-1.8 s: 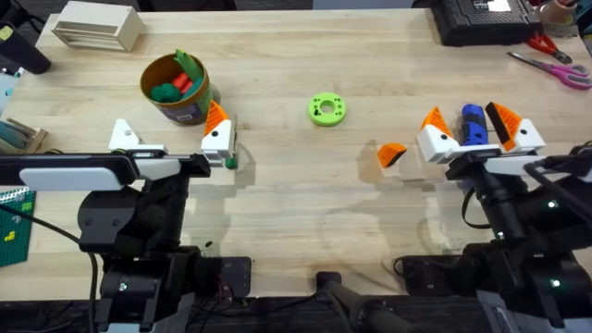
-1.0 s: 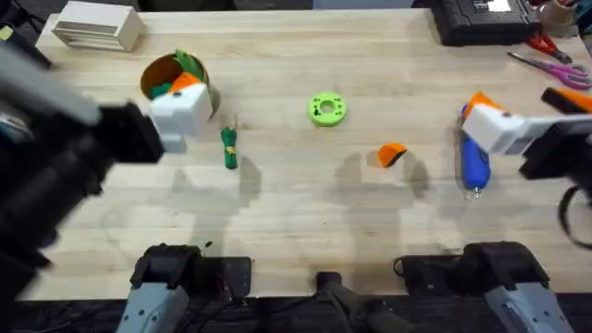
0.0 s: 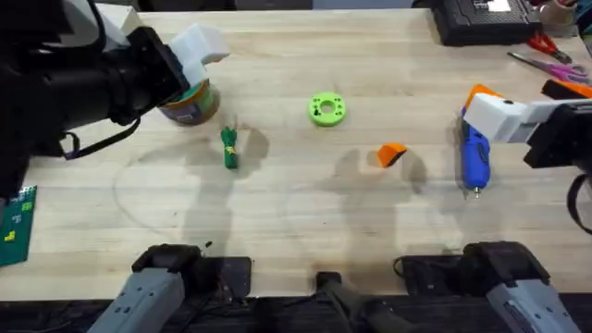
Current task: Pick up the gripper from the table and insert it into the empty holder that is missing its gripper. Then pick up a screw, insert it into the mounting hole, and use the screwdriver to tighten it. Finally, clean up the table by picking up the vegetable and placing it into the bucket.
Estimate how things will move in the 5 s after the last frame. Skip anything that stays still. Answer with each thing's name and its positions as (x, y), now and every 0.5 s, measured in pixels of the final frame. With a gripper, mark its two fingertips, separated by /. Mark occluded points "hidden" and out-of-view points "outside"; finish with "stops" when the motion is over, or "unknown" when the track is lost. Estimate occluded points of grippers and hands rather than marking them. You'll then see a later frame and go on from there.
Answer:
orange gripper finger piece: (391, 154) (391, 154) (391, 154) (391, 154) (391, 154) (391, 154) (391, 154) (391, 154) (391, 154) (392, 155) (382, 145)
left gripper: (125, 44)/(220, 53) (176, 23)/(280, 23) (196, 82)/(291, 99) (198, 105)/(284, 119) (210, 121)/(288, 134) (214, 121)/(292, 137) (218, 121)/(296, 141) (226, 122)/(302, 149) (233, 123)/(309, 157) (240, 124)/(314, 164) (240, 124)/(314, 164)
right gripper: (478, 84)/(547, 82) (478, 84)/(547, 82) (478, 84)/(547, 82) (478, 84)/(547, 82) (478, 84)/(547, 82) (462, 88)/(526, 85) (444, 96)/(502, 92) (422, 120)/(471, 115) (400, 145)/(439, 138) (384, 165)/(411, 158) (378, 151)/(387, 147)

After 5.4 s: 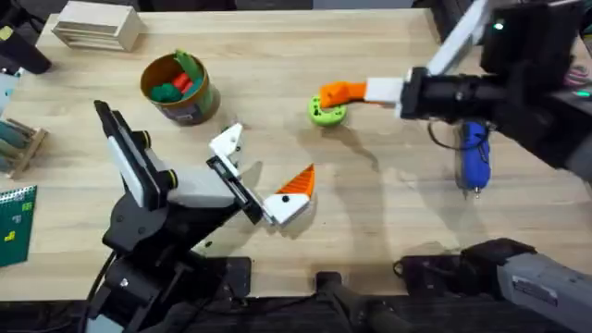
orange gripper finger piece: (339, 93) (278, 142) (261, 139) (256, 136) (244, 135) (250, 138) (255, 140) stops
left gripper: (240, 124)/(314, 164) (245, 126)/(317, 170) (245, 126)/(317, 170) (242, 124)/(314, 167) (233, 121)/(308, 157) (253, 125)/(312, 163) (272, 129)/(317, 169) (281, 130)/(318, 171) stops
right gripper: (335, 89)/(337, 97) (280, 139)/(285, 148) (263, 132)/(268, 142) (257, 129)/(263, 138) (240, 129)/(245, 138) (243, 116)/(252, 129) (246, 103)/(258, 119) (268, 85)/(292, 93) (297, 101)/(319, 102) (311, 115)/(321, 116) (314, 112)/(319, 114)

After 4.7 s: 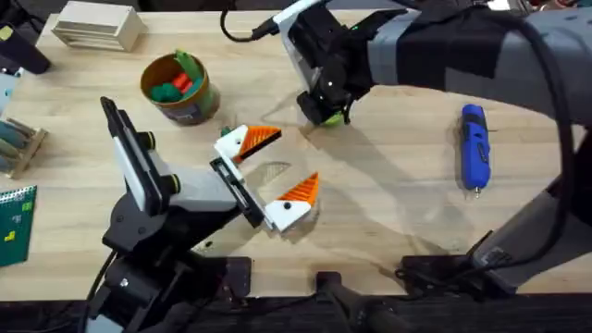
orange gripper finger piece: (257, 142) (257, 142) (257, 142) (257, 142) (257, 142) (257, 142) (257, 142) (257, 142) (257, 142) (262, 146) (268, 152)
left gripper: (281, 130)/(318, 171) (281, 130)/(318, 171) (281, 130)/(318, 171) (281, 130)/(318, 171) (281, 131)/(318, 171) (281, 131)/(318, 171) (281, 131)/(318, 171) (280, 131)/(318, 171) (280, 130)/(318, 171) (285, 135)/(313, 166) (290, 142)/(307, 159)
right gripper: (314, 113)/(319, 115) (314, 112)/(319, 114) (308, 91)/(313, 93) (264, 110)/(268, 113) (235, 133)/(240, 136) (234, 140)/(239, 143) (234, 142)/(239, 144) (232, 142)/(242, 145) (229, 141)/(245, 146) (261, 152)/(281, 147) (301, 167)/(325, 149)

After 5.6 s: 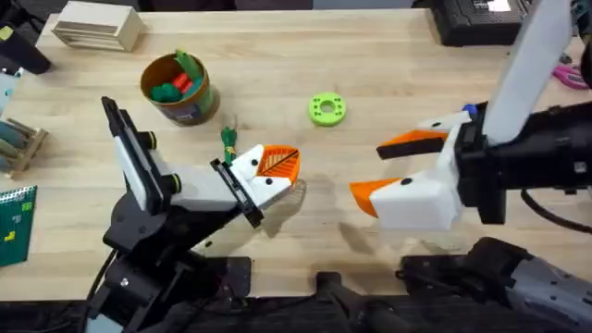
blue electric screwdriver: (475, 149) (475, 149) (475, 149) (475, 149) (476, 144) (495, 111) (447, 51) (302, 49) (243, 76) (240, 75) (236, 74)
right gripper: (350, 184)/(377, 151) (403, 141)/(438, 130) (462, 117)/(509, 118) (448, 136)/(493, 136) (458, 125)/(487, 128) (485, 86)/(510, 91) (445, 16)/(468, 18) (290, 21)/(310, 7) (218, 53)/(236, 21) (214, 56)/(233, 24) (211, 60)/(229, 26)

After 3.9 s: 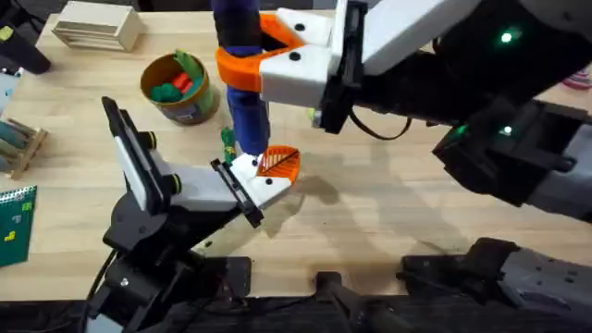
orange gripper finger piece: (275, 158) (275, 158) (275, 158) (275, 158) (275, 158) (275, 158) (275, 158) (275, 158) (275, 158) (275, 158) (256, 155)
blue electric screwdriver: (243, 76) (240, 75) (237, 74) (235, 71) (232, 67) (230, 63) (280, 57) hidden hidden hidden (408, 96)
left gripper: (297, 149)/(299, 152) (297, 149)/(299, 152) (297, 149)/(299, 152) (297, 149)/(299, 152) (297, 149)/(299, 152) (297, 149)/(299, 152) (297, 149)/(299, 152) (297, 149)/(299, 152) (297, 149)/(299, 152) (297, 149)/(299, 152) (277, 147)/(290, 150)
right gripper: (218, 53)/(237, 20) (215, 56)/(233, 23) (211, 59)/(230, 26) (208, 52)/(227, 21) (204, 38)/(226, 13) (200, 24)/(224, 4) (257, 38)/(277, 14) (359, 84)/(366, 59) (397, 121)/(398, 78) (388, 130)/(398, 71) (375, 115)/(404, 73)

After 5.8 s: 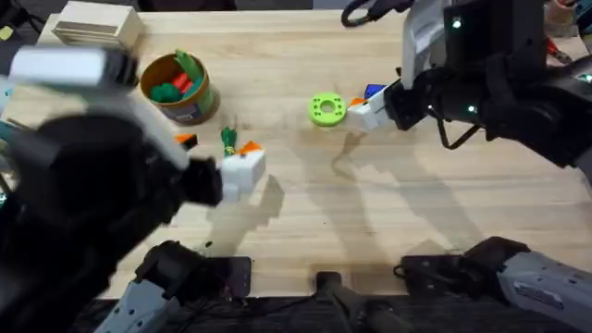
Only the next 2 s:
orange gripper finger piece: (179, 144) (192, 146) (205, 148) (191, 116) (176, 85)
green toy asparagus bundle: (229, 148) (229, 148) (229, 148) (206, 118) (183, 87)
left gripper: (196, 137)/(253, 142) (202, 144)/(258, 146) (207, 152)/(263, 151) (192, 120)/(230, 117) (176, 89)/(198, 84)

